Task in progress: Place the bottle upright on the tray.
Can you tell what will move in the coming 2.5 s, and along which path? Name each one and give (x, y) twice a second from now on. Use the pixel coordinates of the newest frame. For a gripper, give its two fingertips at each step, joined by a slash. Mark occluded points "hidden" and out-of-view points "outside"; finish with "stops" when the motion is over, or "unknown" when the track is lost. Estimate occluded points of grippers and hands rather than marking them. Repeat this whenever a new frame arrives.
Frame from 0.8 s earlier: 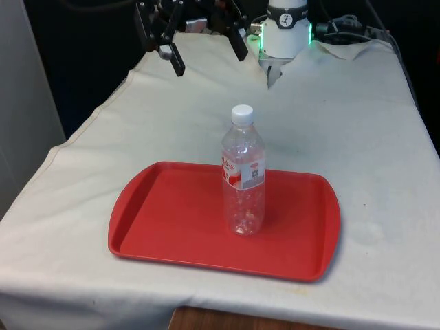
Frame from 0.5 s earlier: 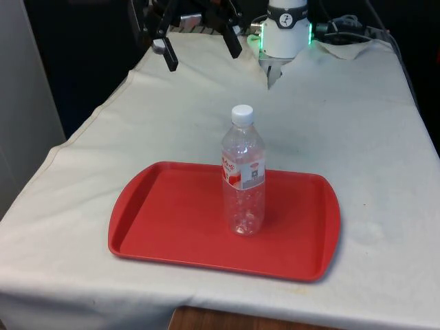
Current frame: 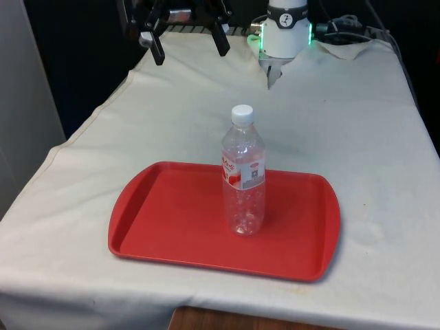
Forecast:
black robot gripper: (160, 63)/(223, 54) (153, 62)/(215, 54) (145, 61)/(207, 55) (139, 60)/(200, 57) (135, 59)/(195, 60) (135, 59)/(192, 62)

